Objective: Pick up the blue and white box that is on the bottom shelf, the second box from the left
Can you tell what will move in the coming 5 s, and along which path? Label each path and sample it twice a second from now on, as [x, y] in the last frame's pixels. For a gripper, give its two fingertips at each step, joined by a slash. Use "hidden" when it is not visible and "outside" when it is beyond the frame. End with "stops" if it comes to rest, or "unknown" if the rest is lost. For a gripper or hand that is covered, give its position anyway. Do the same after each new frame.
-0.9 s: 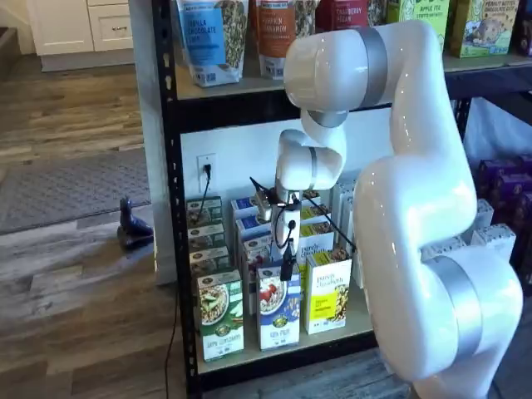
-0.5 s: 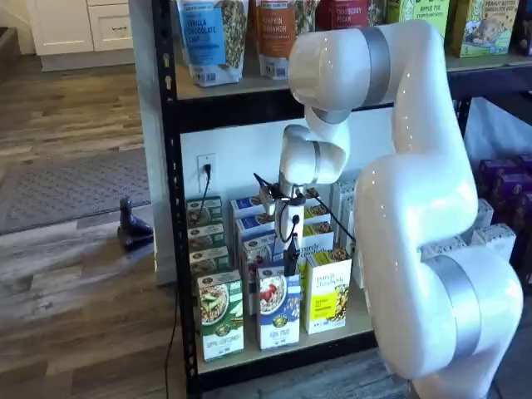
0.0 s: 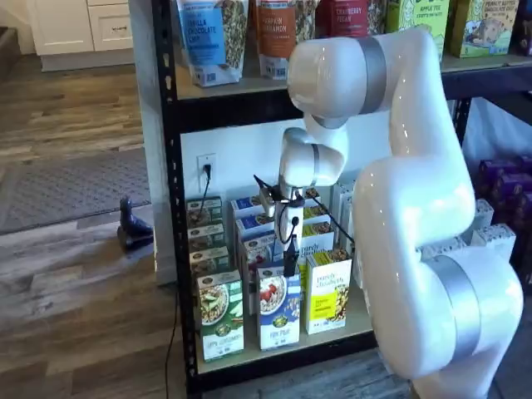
blue and white box: [278, 307] [278, 307] [278, 307] [279, 307] [279, 308] [280, 308] [280, 308] [282, 311] [284, 315] stops
robot gripper: [288, 276]/[282, 257] [285, 280]/[278, 261] [282, 283]/[275, 264] [283, 292]/[276, 274] [283, 298]/[278, 282] [283, 302]/[279, 288] [283, 303]/[279, 290] stops

